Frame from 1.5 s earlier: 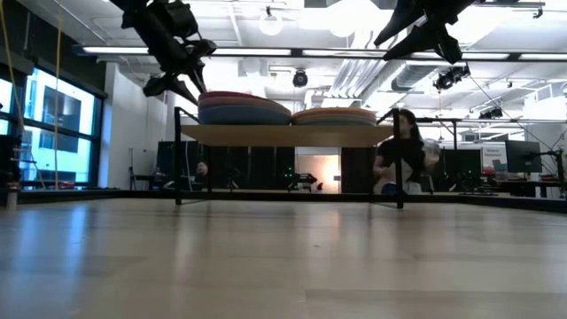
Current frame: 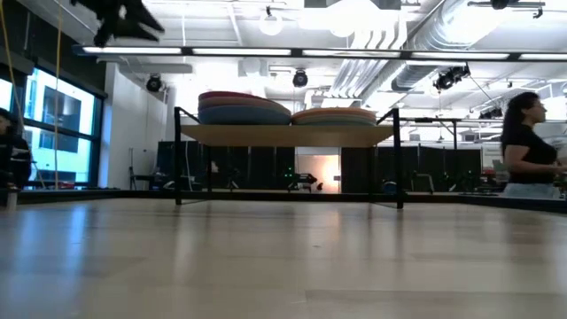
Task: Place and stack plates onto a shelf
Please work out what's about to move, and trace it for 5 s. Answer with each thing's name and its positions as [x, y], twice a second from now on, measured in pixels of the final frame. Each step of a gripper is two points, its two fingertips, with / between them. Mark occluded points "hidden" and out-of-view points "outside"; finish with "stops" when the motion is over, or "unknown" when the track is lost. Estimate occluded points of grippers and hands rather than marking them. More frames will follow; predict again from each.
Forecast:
robot's left gripper: [160, 39]/[164, 32] [175, 60]/[177, 52] [170, 65]/[170, 57] [169, 71]/[166, 63] [162, 86]/[158, 79] [156, 109]/[152, 101] [152, 127]/[148, 120] [152, 125]/[149, 117] [151, 88]/[146, 80] [147, 71]/[142, 62] [147, 71]/[142, 63]
robot's right gripper: outside outside [452, 20]/[446, 33] [444, 49]/[439, 62] [438, 75]/[433, 88] [438, 85]/[434, 97] [439, 85]/[434, 97] [437, 86]/[433, 98] [428, 96]/[428, 106] stops

